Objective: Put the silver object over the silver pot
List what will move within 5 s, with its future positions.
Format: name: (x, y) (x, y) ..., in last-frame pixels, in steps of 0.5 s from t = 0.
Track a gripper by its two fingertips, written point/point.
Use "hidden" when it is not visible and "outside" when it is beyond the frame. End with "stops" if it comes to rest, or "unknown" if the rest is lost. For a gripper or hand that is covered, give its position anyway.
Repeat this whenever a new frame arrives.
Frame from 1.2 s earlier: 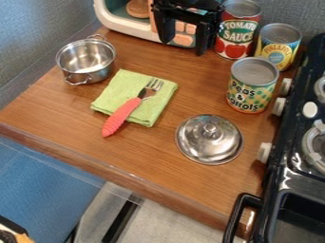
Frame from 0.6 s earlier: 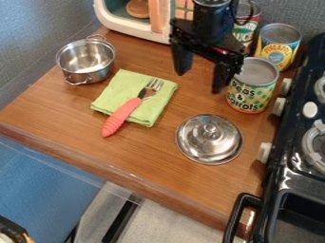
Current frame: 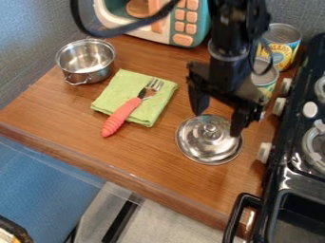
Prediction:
silver pot lid: (209, 139) (209, 139) (210, 138) (208, 137) (177, 97) (141, 57) (102, 55) (73, 55) (80, 56) (85, 56) (86, 56)
black robot gripper: (198, 115)/(235, 136) (194, 127)/(227, 147) (199, 132)/(221, 144) (199, 133)/(213, 141) (168, 94)/(181, 99) (131, 54)/(144, 56) (93, 52)/(104, 54) (64, 51)/(75, 54) (72, 54)/(83, 55) (76, 52)/(90, 54) (67, 37)/(100, 41)

